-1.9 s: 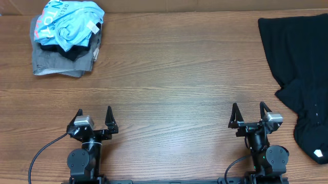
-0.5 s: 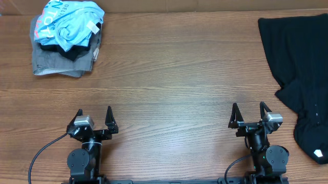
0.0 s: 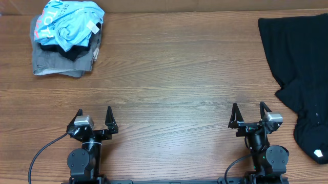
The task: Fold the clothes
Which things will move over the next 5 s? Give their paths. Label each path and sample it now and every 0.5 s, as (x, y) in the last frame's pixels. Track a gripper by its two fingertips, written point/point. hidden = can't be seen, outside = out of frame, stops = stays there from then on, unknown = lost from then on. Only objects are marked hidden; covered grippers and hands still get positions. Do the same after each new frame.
robot's left gripper: (82, 111)/(109, 107) (82, 110)/(109, 107) (82, 110)/(109, 107) (82, 110)/(109, 107) (82, 110)/(109, 107) (82, 110)/(108, 107) (84, 111)/(111, 108) (77, 87)/(107, 86) (88, 61)/(115, 60) (107, 72)/(126, 69) (124, 64)/(143, 65)
robot's right gripper: (234, 104)/(260, 103) (234, 104)/(260, 103) (234, 104)/(260, 103) (234, 104)/(260, 103) (234, 104)/(260, 103) (236, 103)/(262, 103) (240, 101)/(268, 100) (252, 85)/(287, 82) (233, 67)/(261, 65) (261, 67)/(283, 80) (282, 79)/(295, 93)

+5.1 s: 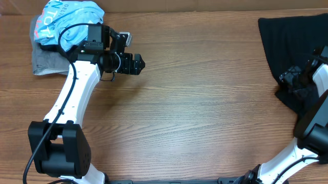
black t-shirt: (306, 73) (289, 75) (271, 78) (236, 85) (234, 87) (244, 80) (249, 82) (248, 81) (243, 80) (239, 79) (226, 80)
robot's left gripper: (125, 63)/(144, 65) (129, 59)/(143, 61) (118, 38)/(130, 39) (101, 38)/(114, 38) (110, 28)/(120, 29) (167, 32)/(179, 37) (190, 48)/(202, 56) (190, 58)/(203, 60) (200, 63)/(202, 63) (183, 52)/(183, 52) outside
robot's right gripper: (283, 81)/(295, 93) (288, 91)/(288, 91) (239, 78)/(239, 78) (175, 102)/(175, 102) (207, 88)/(208, 88) (283, 79)/(283, 79) (300, 82)/(300, 82) (299, 84)/(299, 84) (298, 85)/(298, 86) (300, 79)/(300, 79) (311, 67)/(311, 67)

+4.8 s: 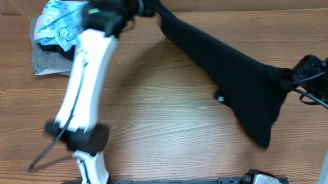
black t-shirt: (236, 78) (212, 84) (193, 88) (196, 78) (193, 74) stops
robot's left gripper: outside outside (74, 14)/(74, 14) (104, 19)/(104, 19) (125, 5)/(126, 5) (105, 4)/(129, 1) (75, 9)/(110, 6) (84, 37)/(117, 35) (87, 69)/(118, 66) (102, 86)/(126, 83) (108, 93)/(130, 90)
robot's right gripper: (303, 73)/(303, 73) outside outside (305, 59)/(305, 60) (275, 26)/(275, 26) (252, 17)/(274, 26) (270, 22)/(297, 35) (274, 38)/(303, 53) (251, 91)/(276, 107) (235, 112)/(257, 128) (230, 111)/(250, 126)

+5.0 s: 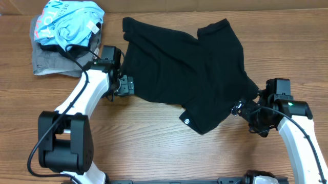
black t-shirt: (192, 72) (192, 72) (192, 72) (191, 72) (190, 74) (191, 76) (193, 77) (193, 77) (193, 77) (194, 78) (199, 81)
robot's left gripper: (108, 93)/(130, 90) (114, 97)/(130, 94) (123, 91)/(123, 91) (115, 81)/(116, 81) (108, 88)/(108, 88) (113, 94)/(114, 94) (114, 92)/(114, 92) (115, 89)/(115, 89) (115, 89)/(115, 89) (115, 89)/(115, 89) (113, 93)/(113, 93)
robot's right gripper: (230, 111)/(250, 126) (224, 114)/(243, 126) (205, 123)/(221, 130) (219, 127)/(221, 128) (242, 128)/(242, 128) (255, 114)/(260, 118) (233, 115)/(248, 124) (212, 127)/(221, 132) (214, 129)/(224, 136) (225, 131)/(225, 131) (248, 126)/(248, 126)

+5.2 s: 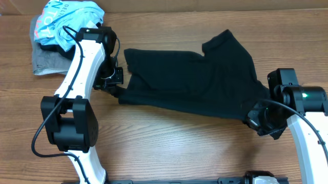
robot's left gripper: (113, 93)/(113, 93) (112, 90)/(112, 90) (114, 78)/(115, 78) (119, 81)/(121, 81) (111, 74)/(128, 73) (110, 23)/(135, 25) (122, 48)/(142, 49) (126, 53)/(142, 54) (136, 54)/(137, 54) (138, 38)/(138, 38) (145, 35)/(145, 35)
robot's right gripper: (253, 127)/(253, 127) (252, 122)/(252, 122) (245, 105)/(245, 105) (237, 95)/(240, 97) (233, 77)/(253, 87) (240, 47)/(266, 57) (239, 47)/(266, 56) (240, 47)/(266, 56) (240, 43)/(266, 52) (233, 30)/(255, 38) (224, 28)/(238, 39)

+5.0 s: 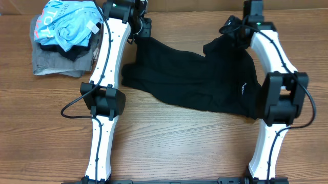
black t-shirt: (203, 77) (203, 77) (202, 78) (199, 80) (197, 81) (195, 84) (195, 86) (195, 86) (195, 86) (190, 82) (183, 77)
robot's left gripper: (145, 35)/(145, 35) (145, 37)/(145, 37) (144, 36)/(144, 36) (131, 35)/(131, 35) (125, 40)/(125, 40) (124, 46)/(124, 46) (121, 56)/(130, 57) (116, 60)/(134, 65) (127, 69)/(136, 72) (129, 69)/(129, 69) (128, 51)/(128, 52)
robot's right gripper: (224, 28)/(238, 39) (220, 35)/(232, 42) (230, 43)/(230, 44) (253, 46)/(254, 46) (253, 51)/(253, 51) (252, 86)/(252, 86) (243, 99)/(250, 103) (238, 92)/(253, 100) (237, 91)/(253, 99) (237, 91)/(250, 98) (235, 91)/(248, 98)

